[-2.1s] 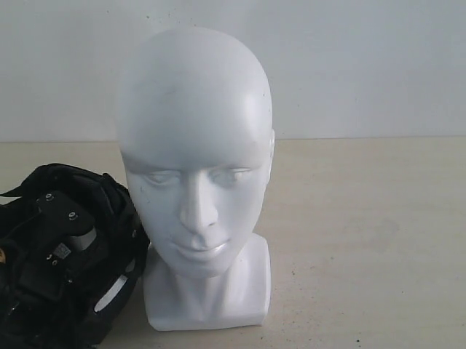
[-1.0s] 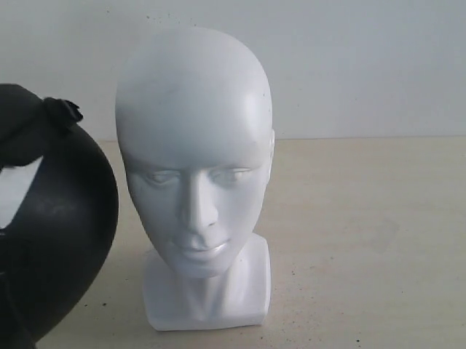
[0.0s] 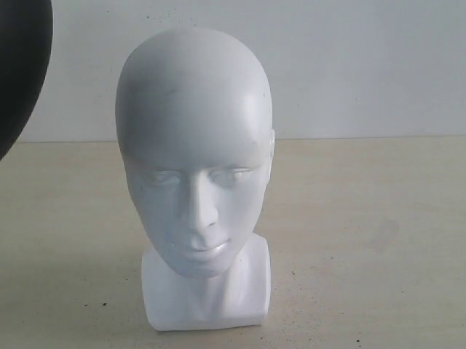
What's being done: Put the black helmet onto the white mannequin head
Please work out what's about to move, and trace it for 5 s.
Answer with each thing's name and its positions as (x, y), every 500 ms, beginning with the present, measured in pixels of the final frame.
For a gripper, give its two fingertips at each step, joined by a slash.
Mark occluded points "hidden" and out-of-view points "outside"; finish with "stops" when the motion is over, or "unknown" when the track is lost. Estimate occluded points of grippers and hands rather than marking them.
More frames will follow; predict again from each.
black helmet with tinted visor: (0, 47) (0, 32) (0, 16) (0, 0) (72, 0) (143, 0) (206, 0) (233, 0) (248, 0) (251, 18) (240, 25)

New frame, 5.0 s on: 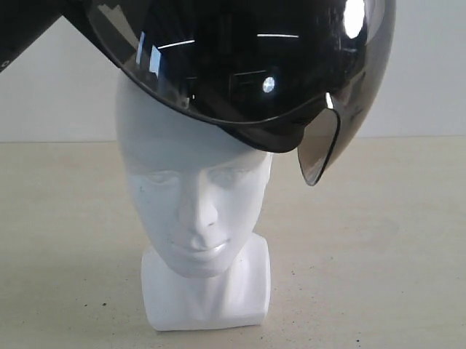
black helmet with tinted visor: (240, 25) (231, 29) (226, 35) (224, 43) (221, 51) (212, 52) (207, 52) (204, 52) (206, 76) (207, 96) (206, 105)
left gripper: (109, 0)/(113, 0) (101, 0)/(105, 0) (101, 0)/(104, 2) (105, 0)/(109, 4) (109, 0)/(113, 7) (100, 0)/(104, 12) (93, 0)/(98, 15) (88, 0)/(93, 15) (93, 17)/(98, 32) (96, 32)/(100, 47) (96, 44)/(100, 57)

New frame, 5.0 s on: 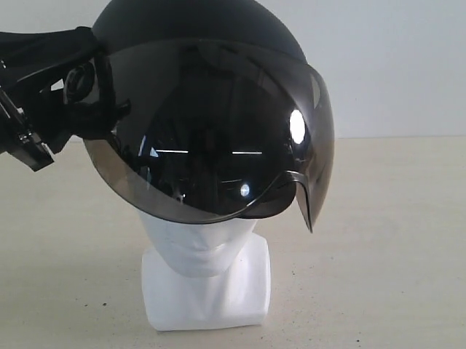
black helmet with tinted visor: (206, 105) (205, 113) stops
left gripper: (96, 44)/(100, 57) (95, 58)/(98, 71) (95, 109)/(96, 122) (91, 134)/(92, 149) (80, 120)/(81, 143) (64, 108)/(66, 143) (48, 96)/(50, 144) (15, 80)/(22, 134) outside outside outside

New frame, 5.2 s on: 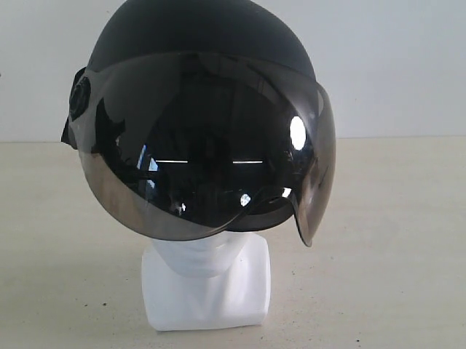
black helmet with tinted visor: (202, 115) (202, 115) (202, 115) (202, 115) (195, 112) (188, 107) (184, 105) (186, 108) stops
left gripper: outside (10, 76)/(15, 85) (25, 71)/(30, 83) (46, 61)/(49, 76) (61, 70)/(62, 87) (62, 81)/(62, 96) (62, 95)/(62, 109) (61, 113)/(61, 129) (53, 99)/(53, 112) (47, 25)/(48, 30) (54, 1)/(56, 14)
right gripper: outside outside outside (317, 138)/(318, 150) (312, 124)/(313, 137) (306, 88)/(306, 103) (297, 59)/(297, 75) (285, 42)/(284, 61) (294, 9)/(298, 19) (297, 0)/(300, 4) (261, 3)/(263, 22)

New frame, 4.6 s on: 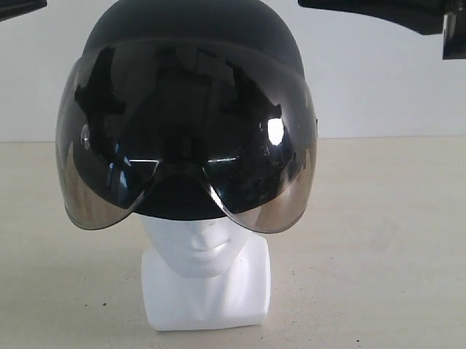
black helmet with tinted visor: (186, 108) (186, 108) (186, 108) (186, 116) (187, 123) (192, 126) (200, 129) (204, 132) (204, 132) (203, 129) (199, 129)
left gripper: (45, 0)/(47, 3) (59, 6)/(62, 21) (78, 27)/(81, 49) (79, 36)/(82, 58) (79, 43)/(82, 66) (82, 65)/(84, 88) (87, 97)/(87, 120) (92, 131)/(92, 152) (93, 148)/(93, 168) (95, 159)/(95, 179) (92, 158)/(91, 179)
right gripper: (296, 0)/(299, 3) (241, 3)/(243, 23) (181, 0)/(183, 20) (195, 27)/(197, 47) (199, 47)/(200, 68) (195, 57)/(196, 78) (185, 70)/(186, 92) (180, 108)/(183, 132) (186, 114)/(189, 137) (196, 156)/(199, 181) (201, 138)/(204, 162)

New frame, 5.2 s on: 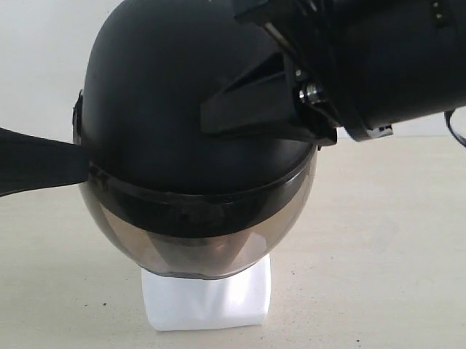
left gripper: (89, 154)/(88, 176) (74, 167)/(74, 192) (59, 179)/(59, 208) (45, 185)/(46, 216) (16, 165)/(18, 189) outside outside outside outside outside outside
right gripper: (202, 108)/(204, 132) (285, 108)/(292, 142) (369, 109)/(379, 153) (386, 111)/(397, 157) stops

